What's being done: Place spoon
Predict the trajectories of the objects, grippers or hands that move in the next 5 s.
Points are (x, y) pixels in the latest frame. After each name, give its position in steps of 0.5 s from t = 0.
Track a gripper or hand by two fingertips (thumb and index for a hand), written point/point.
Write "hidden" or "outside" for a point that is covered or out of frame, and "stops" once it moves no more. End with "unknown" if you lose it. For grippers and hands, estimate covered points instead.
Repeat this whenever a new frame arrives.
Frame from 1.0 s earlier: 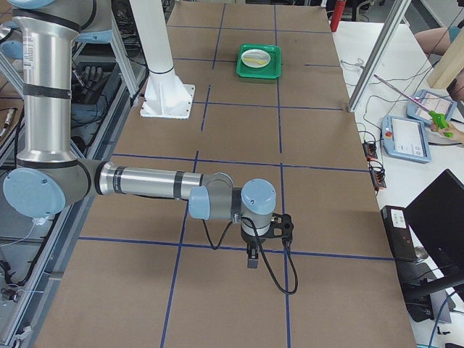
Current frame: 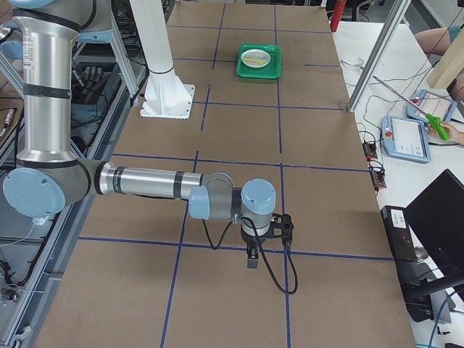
right gripper: outside outside outside (262, 53)/(262, 50) (257, 60)/(257, 58) (256, 62)/(256, 61) (256, 62)/(256, 61) (255, 61)/(255, 60) (255, 61)/(255, 59) (255, 62)/(255, 61) (255, 66)/(255, 65)

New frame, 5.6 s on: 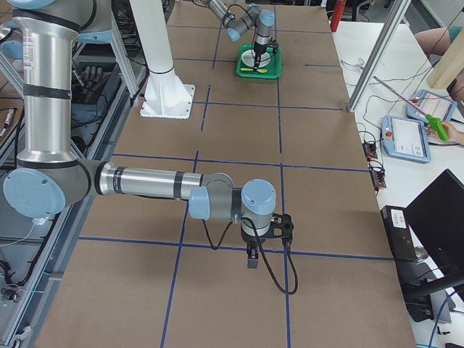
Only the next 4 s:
right gripper: (255, 71)/(255, 70) (262, 66)/(262, 64) (269, 60)/(269, 58) outside outside outside outside outside outside
human hand: (440, 123)/(428, 130) (440, 123)/(428, 130) (440, 123)/(428, 130) (444, 122)/(431, 129) (447, 121)/(434, 127) stops

